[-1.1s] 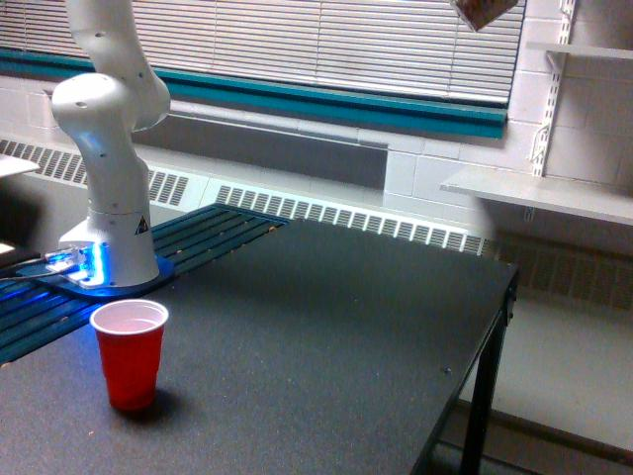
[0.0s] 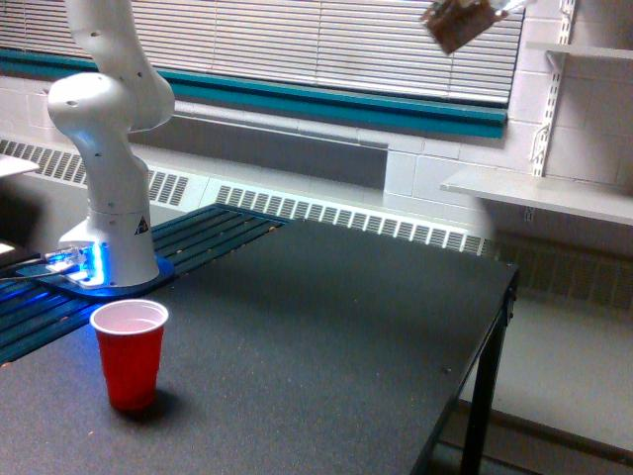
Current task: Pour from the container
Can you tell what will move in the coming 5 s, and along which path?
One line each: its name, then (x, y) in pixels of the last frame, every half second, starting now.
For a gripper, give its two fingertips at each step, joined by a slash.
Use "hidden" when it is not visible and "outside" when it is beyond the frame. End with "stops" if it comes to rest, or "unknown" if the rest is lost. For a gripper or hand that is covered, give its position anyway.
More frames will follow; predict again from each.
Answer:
clear glass jar: (478, 6) (397, 22) (292, 45) (210, 74) (158, 109) (123, 139) (91, 159) (69, 175) (56, 190) (50, 200) (46, 207)
pile of almonds: (460, 22) (380, 38) (274, 66) (187, 102) (135, 137) (99, 163) (68, 176) (47, 188) (36, 201) (32, 209) (31, 216)
white robot gripper: (465, 5)/(462, 4) (380, 18)/(383, 15) (271, 46)/(284, 40) (183, 84)/(204, 74) (131, 121)/(159, 111) (97, 150)/(130, 138) (66, 166)/(97, 154) (44, 182)/(73, 170) (33, 198)/(62, 185) (29, 208)/(56, 194) (26, 214)/(54, 200)

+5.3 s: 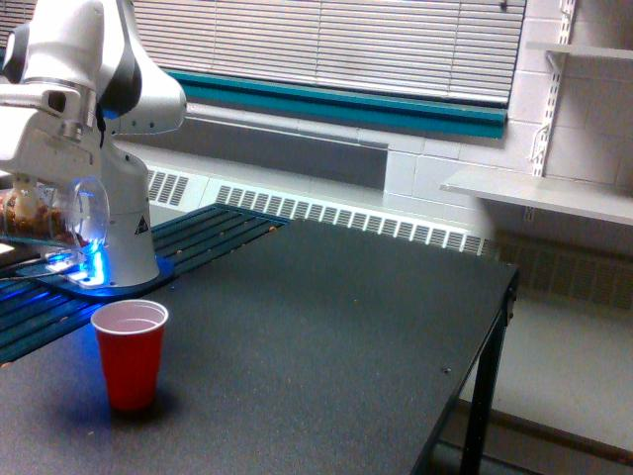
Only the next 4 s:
clear glass jar: (44, 211) (50, 215) (63, 219) (63, 216) (55, 215) (52, 216) (53, 214) (58, 211) (61, 208)
pile of almonds: (30, 220) (39, 225) (55, 232) (53, 231) (44, 231) (44, 232) (54, 236) (69, 239) hidden
white robot gripper: (25, 218)/(52, 203) (33, 221)/(59, 206) (43, 222)/(69, 208) (42, 218)/(68, 205) (36, 218)/(62, 205) (34, 217)/(60, 204) (37, 215)/(62, 202) (43, 209)/(67, 198) (47, 205)/(71, 195)

